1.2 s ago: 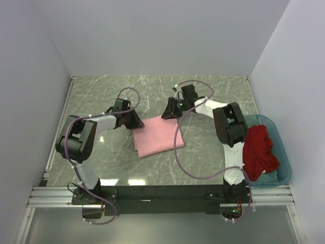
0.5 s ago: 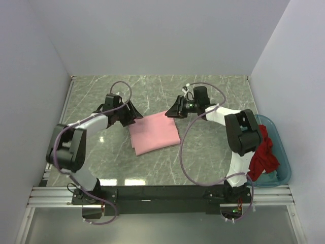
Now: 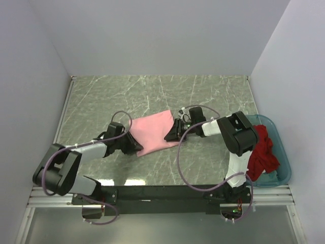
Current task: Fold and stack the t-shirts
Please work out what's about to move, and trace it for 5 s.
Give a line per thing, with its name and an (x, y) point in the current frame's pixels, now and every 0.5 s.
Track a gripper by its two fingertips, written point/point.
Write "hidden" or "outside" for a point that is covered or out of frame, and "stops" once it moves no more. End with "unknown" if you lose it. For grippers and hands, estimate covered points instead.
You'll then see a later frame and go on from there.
folded pink t-shirt: (154, 132) (154, 132) (154, 133) (151, 133) (149, 132) (149, 132) (149, 131) (118, 120) (92, 114) (85, 113) (84, 113)
robot's left gripper: (140, 149)/(142, 147) (135, 144)/(137, 141) (137, 122)/(138, 120) (130, 123)/(132, 120) (114, 119)/(123, 110) (123, 147)/(132, 141) (132, 144)/(132, 144) (97, 118)/(97, 118) (71, 119)/(71, 119) (59, 120)/(67, 113) (65, 124)/(73, 109)
robot's right gripper: (165, 139)/(167, 140) (166, 134)/(168, 136) (160, 109)/(161, 111) (166, 112)/(168, 114) (176, 106)/(180, 108) (186, 128)/(194, 129) (189, 134)/(197, 135) (190, 134)/(198, 134) (191, 129)/(198, 130) stops

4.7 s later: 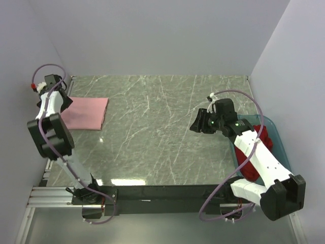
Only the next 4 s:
folded pink t-shirt: (84, 113) (84, 113) (84, 113) (83, 111) (80, 100) (81, 96) stops
robot's left gripper: (57, 118)/(66, 107) (80, 137)/(84, 123) (85, 134)/(85, 122) (85, 126)/(85, 123) (81, 113)/(81, 112) (83, 109)/(83, 105) (84, 124)/(85, 108) (74, 116)/(88, 104) (70, 136)/(86, 123)
robot's right gripper: (190, 128)/(197, 129) (190, 130)/(196, 130) (190, 132)/(197, 131) (191, 132)/(200, 132) (191, 130)/(200, 130) (192, 130)/(200, 130) (201, 125)/(213, 125) (231, 123)/(249, 126) (231, 129)/(251, 133)

